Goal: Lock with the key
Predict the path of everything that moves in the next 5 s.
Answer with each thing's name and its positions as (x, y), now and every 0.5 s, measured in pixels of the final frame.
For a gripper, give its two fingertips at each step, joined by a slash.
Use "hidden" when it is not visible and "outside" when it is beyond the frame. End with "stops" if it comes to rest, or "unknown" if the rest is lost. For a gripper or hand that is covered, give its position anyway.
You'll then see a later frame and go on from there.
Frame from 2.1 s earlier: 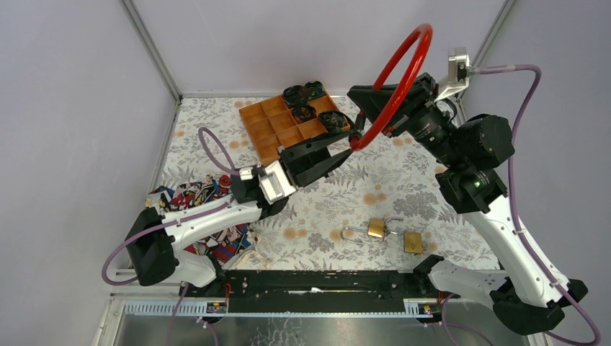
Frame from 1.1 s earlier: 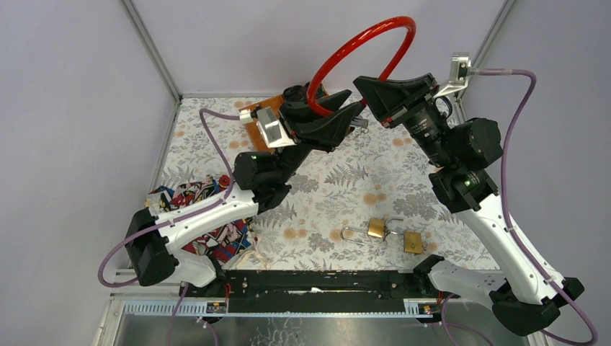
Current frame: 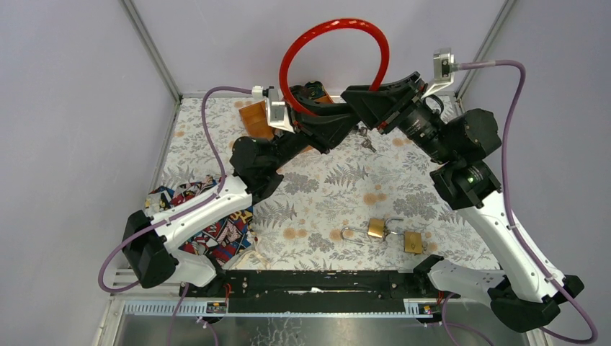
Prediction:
red cable lock: (334, 73) (314, 69) (289, 63) (273, 62) (277, 62) (282, 62) (287, 65) (288, 74) (286, 78) (280, 79) (273, 76)
small silver keys: (366, 140) (346, 122) (335, 121) (330, 120) (331, 119) (332, 120) (333, 121) (335, 122) (335, 124) (333, 126) (331, 127)
robot's left gripper: (358, 101)/(360, 107) (342, 87)/(345, 93) (327, 88)/(330, 94) (317, 87)/(320, 93) (320, 86)/(324, 91) (322, 86)/(325, 92) (325, 89)/(328, 94) (326, 92)/(329, 99) (324, 94)/(327, 100) (321, 94)/(324, 101) (318, 94)/(320, 100)
robot's right gripper: (343, 92)/(348, 87) (348, 132)/(364, 100) (343, 136)/(358, 110) (356, 144)/(368, 120) (339, 123)/(349, 101) (335, 122)/(340, 106) (333, 117)/(334, 115) (333, 125)/(336, 113) (339, 145)/(358, 107) (339, 125)/(346, 111) (334, 117)/(332, 115)

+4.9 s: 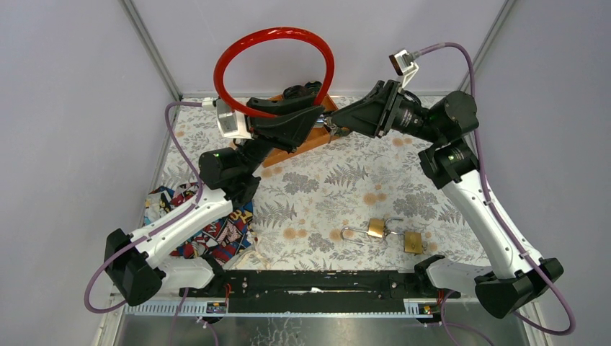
red cable lock: (274, 76) (272, 76) (272, 76) (271, 67) (272, 60) (277, 60) (285, 64) (290, 69) (294, 73) (291, 75) (280, 73)
small silver keys: (331, 127) (331, 128) (331, 128) (331, 124) (330, 122) (332, 123) (335, 127) (336, 133) (335, 140) (348, 150) (369, 163)
robot's left gripper: (318, 94)/(321, 101) (317, 93)/(320, 100) (317, 93)/(320, 100) (317, 92)/(319, 98) (322, 92)/(323, 97) (321, 92)/(323, 97) (326, 96)/(328, 101) (329, 103)/(331, 108) (330, 105)/(332, 111) (334, 107)/(337, 113) (298, 91)/(300, 98)
robot's right gripper: (333, 117)/(331, 114) (332, 120)/(329, 118) (329, 121)/(329, 121) (327, 121)/(327, 121) (331, 120)/(331, 120) (330, 125)/(331, 120) (332, 149)/(341, 106) (329, 146)/(333, 127) (332, 136)/(332, 136) (342, 139)/(342, 139) (366, 148)/(366, 148)

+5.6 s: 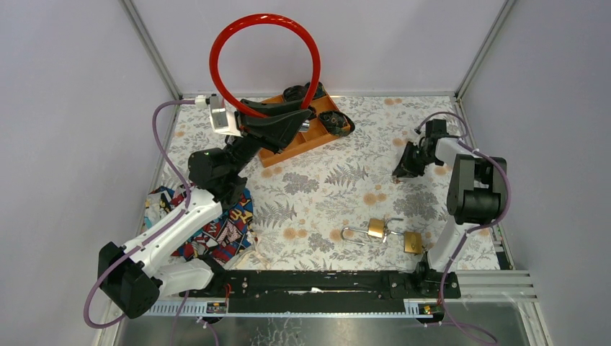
red cable lock: (265, 71) (277, 74) (289, 82) (302, 91) (304, 91) (304, 88) (304, 86) (302, 82) (308, 78) (355, 71) (385, 131)
robot's left gripper: (305, 99)/(307, 105) (308, 101)/(311, 106) (326, 115)/(329, 120) (329, 117)/(332, 123) (328, 116)/(330, 123) (328, 116)/(330, 122) (329, 117)/(331, 123) (329, 117)/(331, 123) (324, 110)/(334, 131) (299, 118)/(318, 131) (287, 140)/(307, 147)
robot's right gripper: (394, 173)/(398, 175) (381, 107)/(402, 105) (358, 69)/(366, 42) (338, 86)/(347, 61) (354, 124)/(362, 84) (341, 86)/(342, 80) (342, 84)/(342, 78) (341, 76)/(341, 76) (342, 69)/(342, 69) (386, 62)/(386, 62) (407, 130)/(407, 131)

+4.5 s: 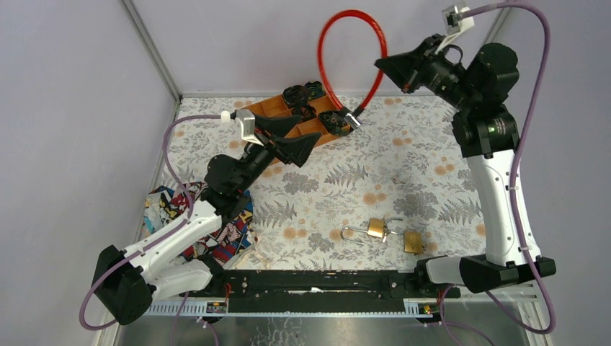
red cable lock: (352, 67) (382, 127) (392, 172) (399, 179) stops
long-shackle brass padlock: (368, 230) (368, 230) (368, 230) (368, 230) (368, 230) (365, 231) (357, 232) (338, 233) (332, 231) (330, 228) (328, 227)
robot's left gripper: (301, 116)/(319, 130) (288, 140)/(307, 147) (283, 140)/(302, 146) (284, 139)/(303, 145) (271, 141)/(291, 149) (270, 142)/(290, 149) (278, 148)/(295, 161) (309, 202)/(313, 210) (307, 226)/(312, 235) (295, 212)/(306, 219) (292, 209)/(303, 215)
robot's right gripper: (379, 60)/(379, 60) (408, 129)/(408, 129) (409, 161)/(410, 161) (387, 157)/(413, 157) (375, 239)/(386, 217) (374, 238)/(383, 216) (369, 236)/(374, 220) (344, 234)/(349, 220) (345, 236)/(350, 221) (338, 232)/(347, 210) (339, 227)/(343, 216)

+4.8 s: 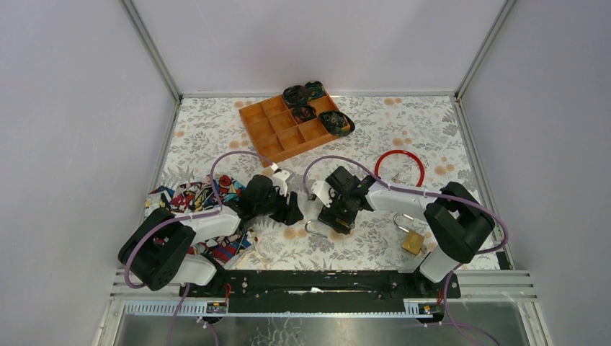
long-shackle brass padlock: (328, 227) (328, 228) (328, 229) (327, 229) (328, 217) (330, 187) (331, 167) (332, 164) (332, 156) stops
robot's left gripper: (292, 210)/(303, 216) (301, 215)/(308, 223) (305, 216)/(310, 228) (314, 221)/(314, 229) (315, 226)/(315, 226) (311, 185)/(311, 185) (311, 172)/(311, 172) (313, 168)/(313, 168) (307, 150)/(310, 164) (307, 148)/(308, 154) (308, 153)/(308, 153)
robot's right gripper: (338, 231)/(346, 211) (337, 232)/(342, 218) (338, 236)/(344, 224) (336, 237)/(342, 227) (332, 232)/(342, 217) (336, 182)/(343, 163) (340, 173)/(343, 157) (333, 171)/(333, 168) (334, 164)/(335, 161) (334, 161)/(334, 158) (333, 160)/(335, 149)

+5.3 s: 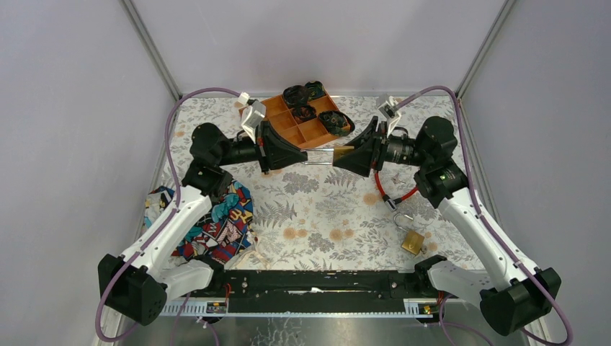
long-shackle brass padlock: (334, 156) (338, 153) (342, 150) (347, 140) (352, 136) (352, 135) (348, 133) (345, 128) (345, 124) (347, 126) (350, 126)
robot's left gripper: (308, 153)/(308, 153) (312, 154)/(312, 154) (321, 148)/(321, 148) (327, 134)/(327, 134) (331, 133)/(331, 133) (331, 138)/(331, 138) (333, 134)/(333, 138) (331, 125)/(331, 143) (319, 117)/(320, 133) (321, 125)/(321, 125) (329, 128)/(329, 128)
robot's right gripper: (335, 162)/(336, 151) (340, 160)/(340, 156) (344, 151)/(345, 147) (349, 142)/(350, 137) (356, 136)/(356, 129) (358, 139)/(358, 133) (356, 134)/(356, 128) (352, 128)/(353, 123) (353, 125)/(354, 120) (354, 128)/(354, 123) (357, 129)/(357, 123)

